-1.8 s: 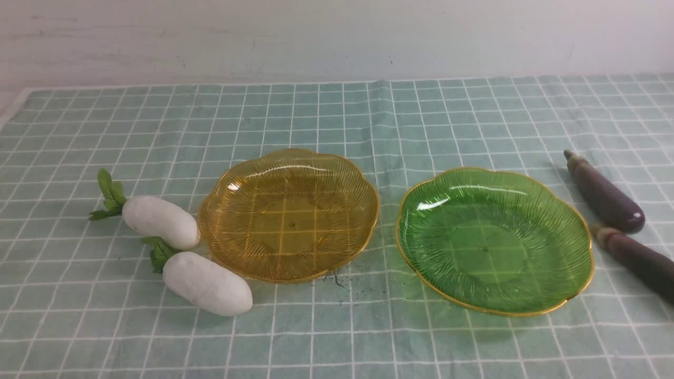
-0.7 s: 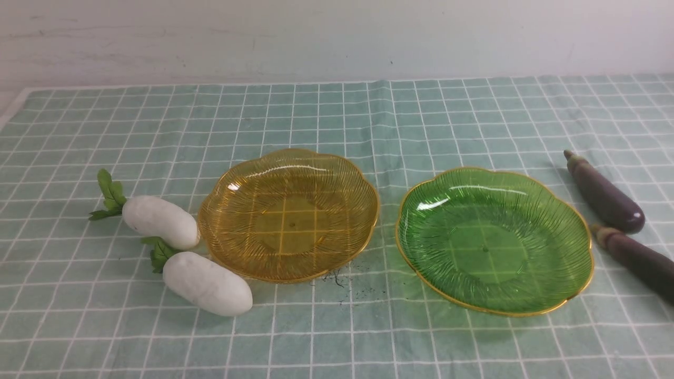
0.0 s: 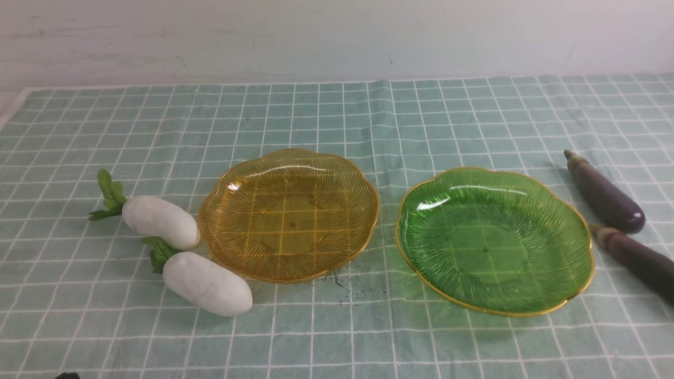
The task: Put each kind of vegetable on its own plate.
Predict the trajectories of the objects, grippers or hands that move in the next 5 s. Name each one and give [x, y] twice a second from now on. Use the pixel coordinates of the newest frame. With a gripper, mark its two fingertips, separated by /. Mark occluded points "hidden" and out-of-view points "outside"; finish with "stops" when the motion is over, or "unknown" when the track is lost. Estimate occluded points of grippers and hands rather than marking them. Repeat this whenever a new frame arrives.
purple eggplant: [643, 263] [643, 263] [643, 263] [643, 263] [643, 263] [644, 261] [646, 260] [659, 247] [627, 223] [528, 216] [496, 242]
robot's left gripper: outside [49, 333]/[49, 333] outside outside outside outside outside stops
robot's right gripper: outside outside outside outside outside [647, 277]/outside [650, 285]/outside outside outside [510, 215]/[542, 211] [488, 232]/[533, 224]

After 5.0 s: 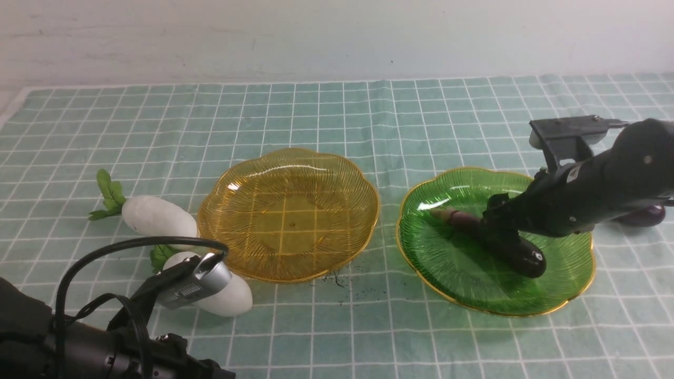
purple eggplant: [496, 242] [485, 252] [473, 262] [466, 269] stops
purple eggplant: [609, 201] [609, 196] [610, 191] [624, 176] [656, 148] [597, 202] [542, 246] [512, 247] [519, 243] stops
robot's left gripper: outside outside outside outside outside outside outside outside/[246, 378] [182, 287]/[216, 273] [168, 295]/[192, 266] [170, 287]/[191, 258]
robot's right gripper: [488, 232]/[533, 224] [591, 185]/[644, 183] [606, 196]/[652, 186] [600, 217]/[640, 209] [639, 180]/outside [592, 218]/[627, 222] [535, 260]/[578, 258] [560, 314]/[591, 313] [603, 272]/[603, 272] [621, 277]/[621, 276] [616, 313]/[616, 313]

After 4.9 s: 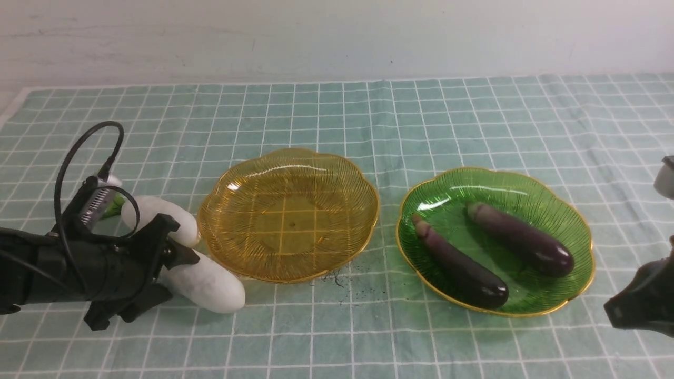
white radish with green leaves: [199, 277] [195, 283] [189, 259] [240, 191] [282, 185] [304, 210] [315, 215] [311, 214] stops
robot's left gripper: [170, 287]/[192, 258] [171, 281]/[190, 263] [157, 259]/[180, 248] [181, 152]/[204, 144] [308, 180]/[328, 177] [295, 153]/[328, 144] [288, 64]/[298, 41] [61, 200]/[61, 200] [120, 217]/[138, 206] [142, 231]/[174, 205] [152, 228]/[175, 207]
robot's right gripper: [617, 315]/[617, 315] [619, 312]/[619, 312] [619, 312]/[619, 312] [617, 309]/[617, 309] [616, 306]/[616, 306] [616, 310]/[616, 310] [615, 315]/[615, 315] [611, 325]/[611, 325] [607, 325]/[607, 325] stops

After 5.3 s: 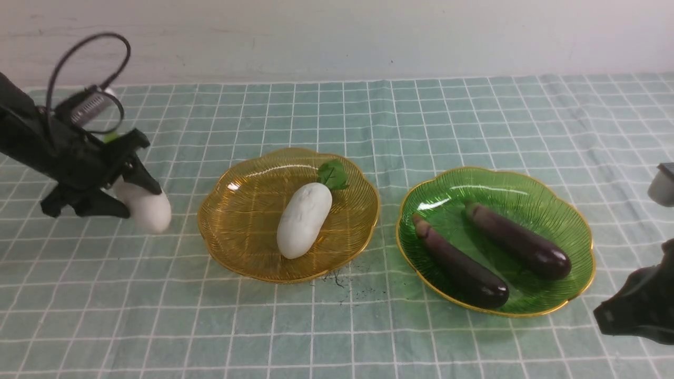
white radish with green leaves: [136, 195] [212, 154] [249, 197] [263, 213] stops
robot's left gripper: [132, 210]/[157, 192] [189, 165]/[213, 160] [227, 209]/[261, 217] [226, 209]/[262, 217] [234, 211]/[238, 213] [259, 160]/[259, 160] [270, 118]/[270, 118] outside [74, 5]/[74, 5] [58, 281]/[58, 281] [72, 325]/[72, 325]
robot's right gripper: [605, 320]/[605, 320] [604, 317]/[604, 317] [622, 326]/[622, 326] outside outside outside outside outside stops

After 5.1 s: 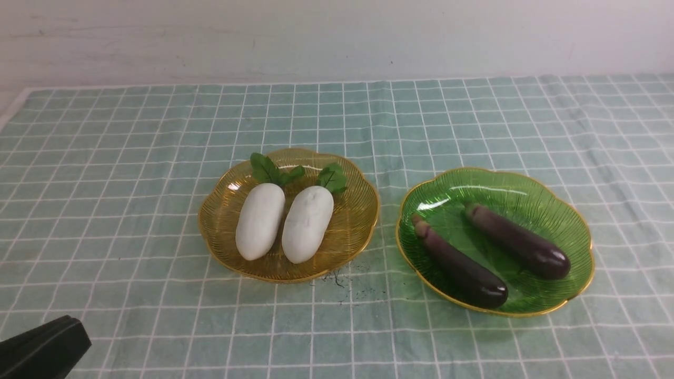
robot's left gripper: [79, 331]/[79, 331] [86, 338]/[86, 338] [11, 370]/[11, 370] outside outside stops

